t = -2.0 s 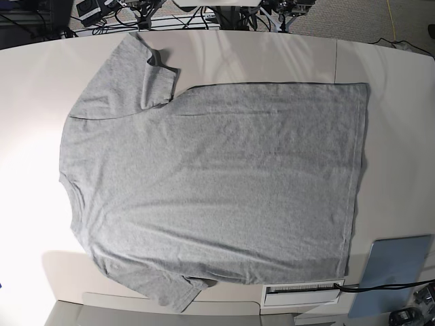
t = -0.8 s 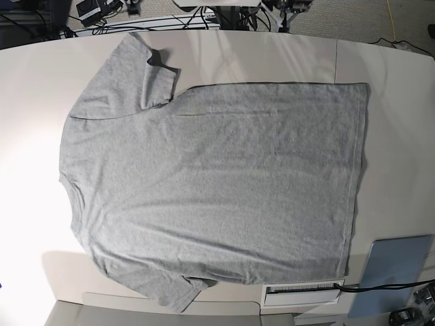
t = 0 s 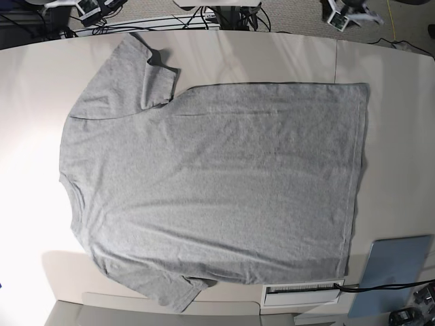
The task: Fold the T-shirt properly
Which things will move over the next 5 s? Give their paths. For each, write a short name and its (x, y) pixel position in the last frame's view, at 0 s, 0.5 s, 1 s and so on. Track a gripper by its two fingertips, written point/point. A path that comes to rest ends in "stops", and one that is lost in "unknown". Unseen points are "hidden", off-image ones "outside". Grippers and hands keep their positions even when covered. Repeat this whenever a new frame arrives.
grey T-shirt: (207, 178) (207, 178) (207, 178) (207, 178) (207, 179) (207, 179) (206, 176) (203, 164) (201, 148) (201, 152) (203, 168)
robot's left gripper: (349, 30)/(336, 24) (368, 89)/(353, 75) (366, 110)/(354, 96) (360, 108)/(358, 105) (358, 107)/(357, 106) (358, 107)/(357, 106) (358, 107)/(357, 106) (363, 89)/(362, 87) (370, 60)/(369, 58) (380, 84)/(379, 83) (383, 119)/(381, 118)
robot's right gripper: outside (102, 29)/(89, 42) (101, 44)/(86, 58) (101, 51)/(89, 69) (100, 49)/(95, 67) (124, 43)/(122, 60) (126, 62)/(126, 63) (104, 49)/(104, 51) (104, 21)/(104, 23) (98, 59)/(97, 61) (103, 103)/(102, 105)

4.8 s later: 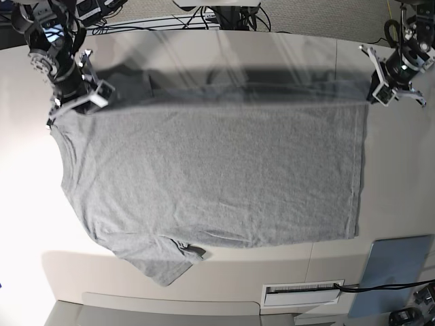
grey T-shirt: (202, 165) (205, 173) (206, 176) (206, 176) (207, 177) (207, 177) (207, 177) (199, 157) (191, 138) (188, 130) (189, 127)
robot's left gripper: (383, 109)/(381, 108) (384, 134)/(382, 133) (372, 150)/(370, 149) (374, 151)/(372, 151) (374, 152)/(372, 151) (378, 155)/(366, 149) (355, 131)/(355, 131) (346, 108)/(346, 108) (347, 60)/(347, 60) (350, 98)/(349, 98) (341, 98)/(341, 98)
robot's right gripper: (101, 87)/(100, 89) (105, 120)/(104, 122) (103, 144)/(102, 145) (110, 157)/(109, 158) (110, 151)/(109, 153) (109, 157)/(102, 170) (91, 141)/(91, 141) (100, 110)/(99, 110) (88, 58)/(88, 58) (90, 57)/(90, 57) (90, 74)/(90, 74)

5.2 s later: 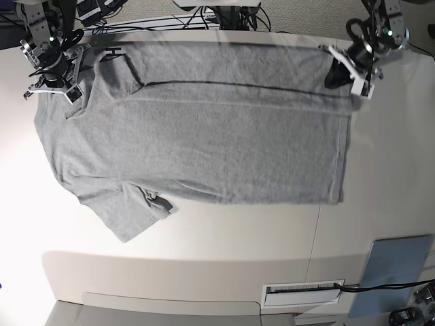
grey T-shirt: (190, 124) (194, 114) (197, 112) (197, 112) (197, 112) (197, 112) (197, 112) (197, 112) (197, 112) (196, 114) (192, 101)
robot's left gripper: (343, 83)/(343, 83) (349, 63)/(349, 63) (373, 104)/(354, 100) (376, 163)/(360, 166) (366, 166)/(351, 171) (351, 169)/(341, 171) (347, 169)/(346, 169) (347, 169)/(346, 169) (347, 169)/(346, 169) (351, 182)/(349, 182) (359, 151)/(358, 151)
robot's right gripper: (90, 72)/(90, 73) (92, 72)/(92, 72) (92, 105)/(90, 107) (100, 138)/(81, 152) (111, 137)/(92, 149) (111, 136)/(92, 148) (97, 166)/(79, 175) (85, 187)/(69, 194) (79, 179)/(72, 182) (75, 186)/(74, 186) (68, 154)/(66, 155)

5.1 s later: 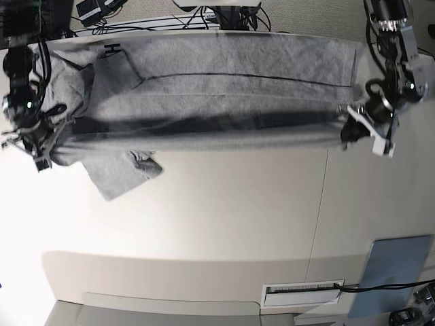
grey T-shirt: (192, 97) (189, 84) (188, 83) (188, 82) (190, 82) (190, 82) (190, 82) (190, 82) (193, 79) stops
robot's left gripper: (360, 142)/(358, 142) (354, 111)/(353, 111) (355, 111)/(354, 110) (359, 112)/(357, 112) (369, 110)/(350, 107) stops
robot's right gripper: (68, 143)/(67, 144) (63, 103)/(62, 104) (67, 84)/(65, 84) (69, 82)/(63, 85) (72, 101)/(62, 107) (91, 145)/(82, 148) (104, 142)/(95, 145) (103, 156)/(103, 156) (142, 81)/(142, 81) (156, 35)/(156, 35) (159, 25)/(153, 33)

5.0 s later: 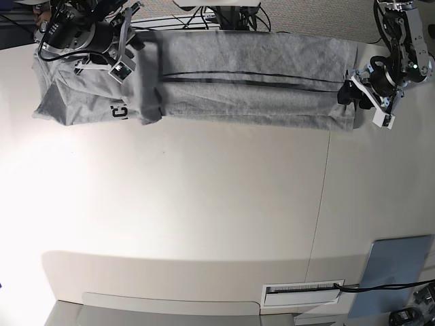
robot's left gripper: (370, 108)/(351, 105) (371, 107)/(352, 105) (352, 97)/(341, 95) (370, 103)/(367, 103) (356, 110)/(354, 110) (249, 94)/(246, 93) (225, 103)/(205, 90) (279, 96)/(257, 86) (209, 62)/(195, 44) (257, 107)/(237, 93) (241, 119)/(222, 104)
robot's right gripper: (159, 25)/(153, 33) (148, 57)/(137, 70) (150, 60)/(139, 74) (134, 80)/(122, 92) (104, 112)/(90, 121) (100, 116)/(85, 124) (98, 114)/(84, 122) (98, 113)/(84, 121) (97, 113)/(83, 121) (92, 110)/(78, 118) (92, 110)/(78, 117)

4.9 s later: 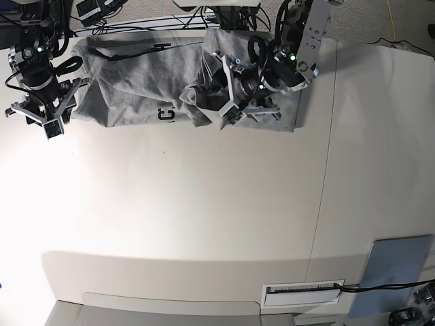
robot's left gripper: (246, 114)/(226, 99) (212, 144)/(192, 130) (240, 111)/(240, 110) (225, 98)/(225, 97) (206, 152)/(205, 152) (233, 110)/(233, 110) (216, 118)/(216, 118) (210, 143)/(202, 139) (245, 151)/(222, 139) (245, 143)/(222, 132) (252, 140)/(229, 129)
robot's right gripper: (92, 110)/(78, 117) (91, 108)/(77, 116) (76, 113)/(62, 119) (75, 112)/(60, 118) (74, 110)/(60, 116) (80, 108)/(66, 115) (80, 105)/(66, 111) (82, 94)/(68, 100) (87, 66)/(71, 71) (123, 64)/(108, 71) (124, 71)/(122, 72)

